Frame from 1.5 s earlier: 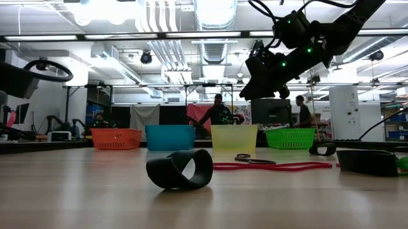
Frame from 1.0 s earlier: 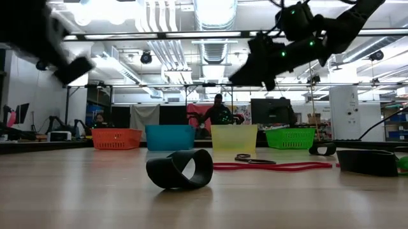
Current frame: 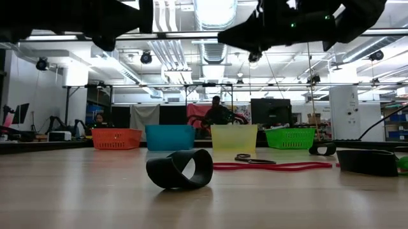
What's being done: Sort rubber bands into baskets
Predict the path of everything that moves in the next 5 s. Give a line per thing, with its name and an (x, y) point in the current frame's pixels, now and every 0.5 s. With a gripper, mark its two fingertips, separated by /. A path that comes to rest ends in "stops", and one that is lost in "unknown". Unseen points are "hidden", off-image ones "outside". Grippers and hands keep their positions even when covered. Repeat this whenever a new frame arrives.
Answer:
wide black rubber band: (146, 15) (148, 24) (151, 33) (153, 40) (152, 44) (151, 47) (150, 50) (149, 50) (147, 51) (163, 104) (175, 144)
robot's left gripper: (151, 18)/(151, 18) (160, 33)/(160, 33) (164, 29)/(164, 29) (156, 42)/(156, 42) (155, 35)/(155, 35) (155, 43)/(155, 43) (155, 49)/(155, 49) (155, 48)/(155, 48) (148, 52)/(151, 52) (142, 59)/(150, 61) (153, 82)/(156, 83)
robot's right gripper: (218, 36)/(219, 39) (217, 16)/(218, 21) (177, 26)/(180, 31) (164, 22)/(168, 29) (145, 28)/(151, 34) (145, 34)/(148, 36) (147, 35)/(151, 38) (148, 38)/(149, 38) (152, 44)/(152, 44) (163, 57)/(163, 57) (180, 93)/(180, 93)

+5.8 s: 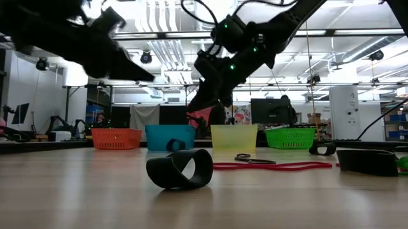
wide black rubber band: (176, 146) (176, 146) (176, 146) (176, 146) (177, 139) (179, 128) hidden hidden hidden hidden hidden
robot's left gripper: (154, 78)/(154, 79) (128, 49)/(123, 48) (128, 55)/(125, 55) (127, 62)/(124, 63) (128, 66)/(125, 67) (128, 66)/(125, 67) (127, 65)/(128, 66) (129, 61)/(131, 61) (130, 58)/(132, 55) (138, 52)/(138, 44) (160, 51)/(160, 44)
robot's right gripper: (188, 109)/(188, 109) (186, 104)/(187, 104) (184, 123)/(190, 122) (172, 146)/(184, 143) (181, 147)/(181, 147) (183, 94)/(183, 94) (189, 93)/(189, 93) (179, 104)/(180, 105) (181, 94)/(186, 97) (214, 59)/(213, 66) (286, 61)/(282, 69)

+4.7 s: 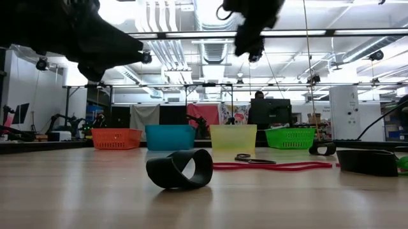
long thin red rubber band: (270, 166) (270, 166) (270, 166) (270, 166) (269, 166) (237, 146) (196, 130) (178, 51) (178, 59) (183, 81) (244, 101)
small dark elastic ring: (262, 162) (262, 162) (262, 162) (262, 162) (262, 162) (249, 163) stops
robot's left gripper: (143, 55)/(142, 47) (166, 55)/(166, 50) (169, 57)/(170, 53) (168, 59)/(169, 56) (168, 61)/(169, 58) (168, 60)/(169, 56) (167, 57)/(168, 52) (158, 40)/(158, 34) (134, 37)/(133, 36) (116, 28)/(114, 24) (118, 36)/(119, 33)
robot's right gripper: (241, 43)/(238, 52) (316, 91)/(308, 96) (305, 116)/(294, 120) (302, 165)/(293, 162) (286, 171)/(286, 170) (224, 119)/(224, 119) (199, 87)/(199, 87) (183, 33)/(183, 33) (181, 22)/(181, 22) (188, 51)/(188, 51) (250, 70)/(250, 70)

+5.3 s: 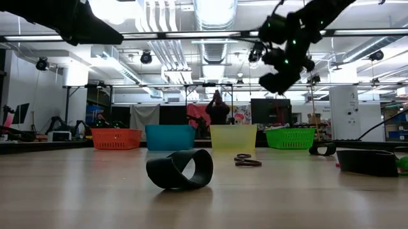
small dark green rubber band: hidden hidden hidden hidden hidden hidden hidden hidden (237, 69) (233, 91) (228, 126)
robot's left gripper: (121, 41)/(122, 38) (124, 44)/(125, 42) (124, 45)/(126, 44) (126, 50)/(128, 48) (127, 51)/(128, 51) (128, 60)/(130, 59) (129, 59)/(131, 58) (132, 50)/(134, 48) (141, 31)/(142, 28) (150, 34)/(149, 33) (156, 52)/(158, 52)
robot's right gripper: (281, 93)/(281, 93) (287, 117)/(287, 116) (281, 118)/(286, 116) (294, 119)/(300, 122) (322, 129)/(329, 130) (343, 135)/(350, 134) (353, 160)/(362, 159) (343, 153)/(343, 153) (256, 88)/(256, 88) (234, 88)/(234, 88) (227, 118)/(230, 118)

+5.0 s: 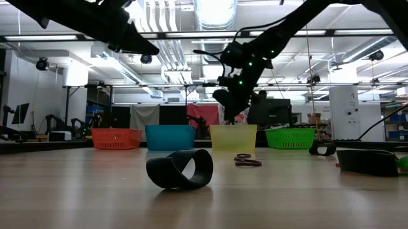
curled bright green rubber band: (404, 165) (404, 165) (404, 165) (404, 165) (404, 165) (404, 165) (404, 165) (398, 156) (370, 132) (331, 149) (301, 163)
wide black rubber band: (404, 154) (404, 154) (404, 154) (404, 154) (404, 154) (404, 154) (404, 154) (400, 146) (377, 121) (348, 137) (333, 153)
robot's left gripper: (156, 52)/(158, 52) (154, 58)/(156, 56) (154, 57)/(156, 52) (151, 38)/(150, 30) (152, 32)/(151, 23) stops
robot's right gripper: (227, 118)/(230, 118) (229, 98)/(234, 98) (309, 72)/(310, 79) outside (397, 113)/(396, 120) outside outside (405, 152)/(404, 151) (350, 113)/(350, 113) (342, 114)/(345, 112) (335, 124)/(339, 119)

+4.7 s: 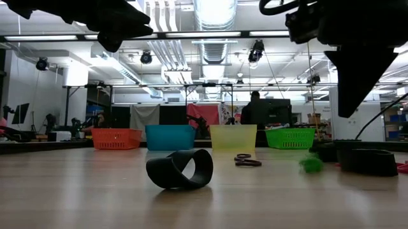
curled bright green rubber band: (311, 164) (294, 163) (290, 163) stops
wide black rubber band: (334, 152) (332, 153) (315, 144) (236, 97) (193, 66) (187, 60) (183, 60) (174, 83) (161, 107) hidden hidden
robot's left gripper: (151, 31)/(149, 22) (154, 39)/(153, 31) (163, 32)/(162, 23) (169, 32)/(163, 24) (176, 49)/(170, 42) (180, 52)/(177, 49) (179, 52)/(179, 52) (165, 82)/(165, 82) (161, 102)/(161, 102) (166, 113)/(166, 114) (161, 114)/(166, 116)
robot's right gripper: (345, 114)/(348, 111) (329, 141)/(332, 135) (336, 163)/(337, 161) (211, 82)/(211, 82) (187, 69)/(188, 69) (181, 61)/(181, 61) (180, 60)/(182, 61) (199, 61)/(207, 65) (210, 81)/(218, 83) (218, 94)/(226, 94) (223, 101)/(230, 101)

